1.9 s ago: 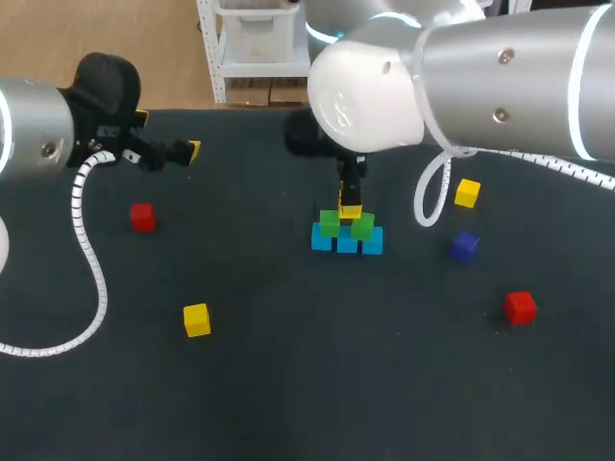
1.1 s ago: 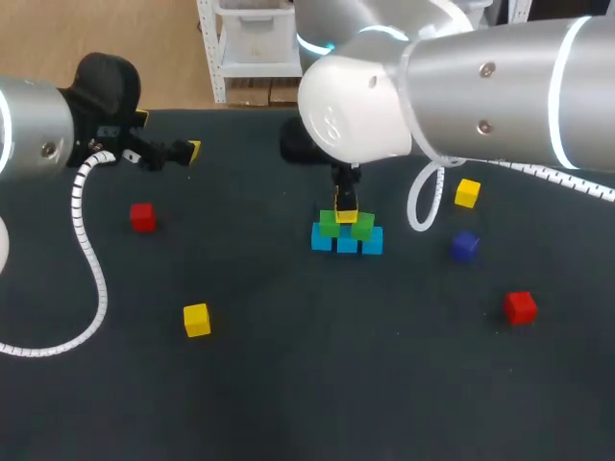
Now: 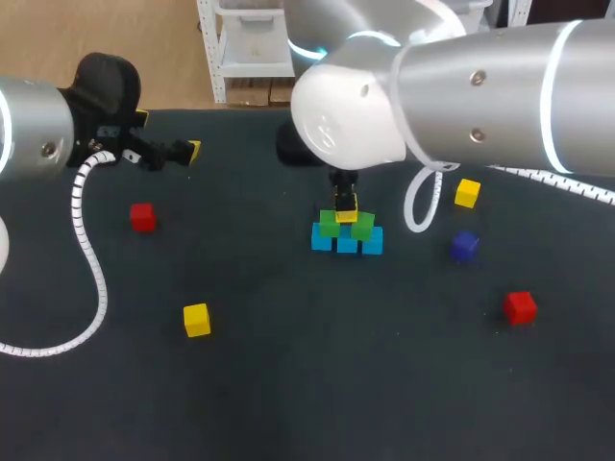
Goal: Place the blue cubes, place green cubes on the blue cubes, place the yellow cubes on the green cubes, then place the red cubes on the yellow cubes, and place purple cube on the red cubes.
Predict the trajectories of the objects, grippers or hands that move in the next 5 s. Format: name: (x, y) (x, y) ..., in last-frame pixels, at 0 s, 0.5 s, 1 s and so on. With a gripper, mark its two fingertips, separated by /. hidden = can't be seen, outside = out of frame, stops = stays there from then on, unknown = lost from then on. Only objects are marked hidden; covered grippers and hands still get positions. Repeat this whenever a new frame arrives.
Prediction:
robot's right gripper: (347, 216)/(346, 202) (350, 220)/(349, 206) (349, 224)/(348, 207) (348, 221)/(347, 206) (346, 219)/(345, 204) (345, 229)/(345, 195) (374, 210)/(381, 170) (431, 207)/(446, 172) (459, 202)/(476, 172) (463, 206)/(480, 176) (470, 201)/(478, 187)

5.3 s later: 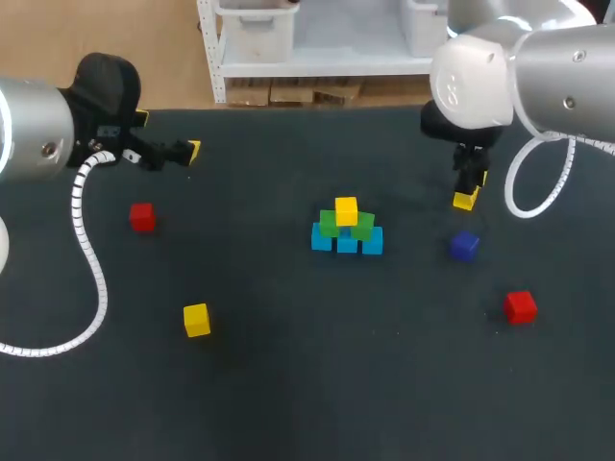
yellow cube: (466, 196) (459, 195) (438, 173) (411, 191) (386, 205) (374, 202) (370, 204) (370, 207) (369, 211) stops
robot's right gripper: (468, 202)/(478, 187) (466, 200)/(472, 189) (447, 178)/(450, 166) (415, 202)/(417, 188) (397, 211)/(396, 195) (384, 208)/(382, 193) (380, 209)/(379, 194) (380, 213)/(379, 198) (379, 214)/(378, 199) (379, 218)/(377, 203) (379, 222)/(377, 200)

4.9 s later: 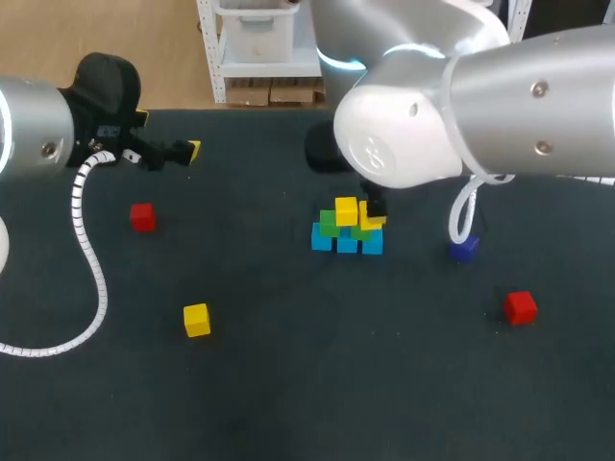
robot's right gripper: (379, 221)/(377, 201) (378, 218)/(377, 203) (377, 217)/(376, 202) (377, 221)/(376, 196) (376, 228)/(377, 183) (374, 229)/(376, 184) (373, 228)/(375, 183) (372, 227)/(375, 182) (371, 225)/(374, 180) (370, 223)/(374, 178) (369, 219)/(374, 174)

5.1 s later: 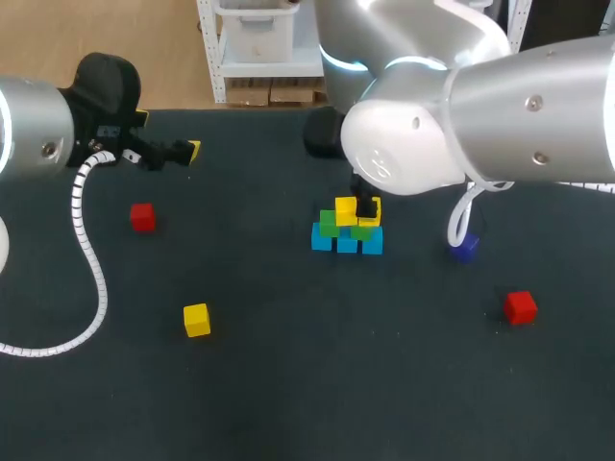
robot's left gripper: (144, 120)/(192, 148) (144, 120)/(192, 148) (144, 120)/(192, 148) (144, 120)/(192, 148) (144, 120)/(192, 148) (144, 120)/(192, 148) (144, 120)/(192, 148) (144, 120)/(192, 148) (144, 120)/(192, 148) (178, 133)/(218, 173) (178, 232)/(212, 276)
robot's right gripper: (369, 219)/(375, 174) (365, 215)/(370, 170) (395, 178)/(407, 135) (415, 164)/(434, 124) (428, 152)/(454, 116) (450, 137)/(483, 106) (469, 121)/(507, 96) stops

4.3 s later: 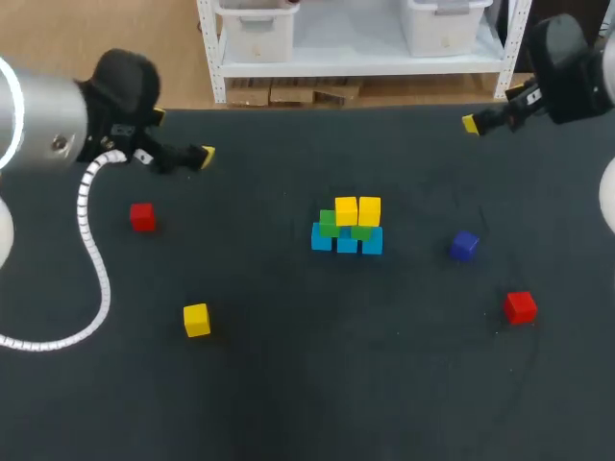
yellow cube: (197, 320) (197, 320) (197, 320) (197, 320) (197, 320) (201, 321) (207, 324) (211, 326) stops
robot's left gripper: (160, 119)/(205, 153) (186, 197)/(221, 241) (187, 264)/(221, 306) (201, 302)/(235, 342) (184, 305)/(228, 339) (180, 308)/(226, 339) (198, 313)/(217, 327) (192, 309)/(227, 333) (189, 313)/(243, 336) (189, 325)/(231, 333) (196, 333)/(213, 336)

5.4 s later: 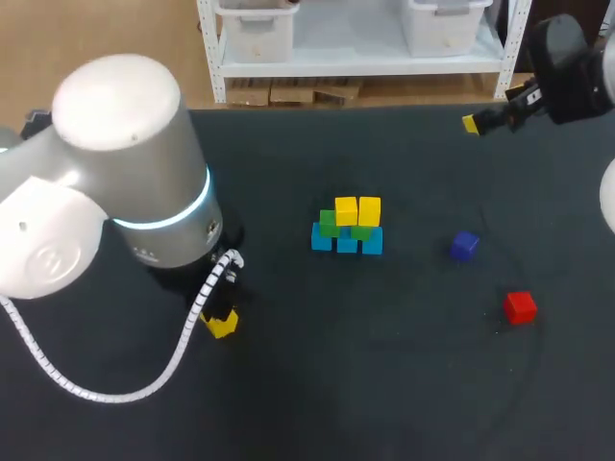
yellow cube: (222, 322) (210, 315) (203, 311) (206, 311) (210, 306) (237, 265) (263, 223) (293, 205) (310, 205) (316, 206) (321, 205)
robot's left gripper: (210, 318)/(216, 320) (189, 318)/(235, 333) (180, 311)/(233, 331) (190, 315)/(214, 322) (198, 311)/(217, 319) (212, 243)/(223, 257) (244, 198)/(245, 214) (287, 190)/(279, 205) (305, 192)/(299, 206) (312, 194)/(307, 208) (313, 192)/(309, 206)

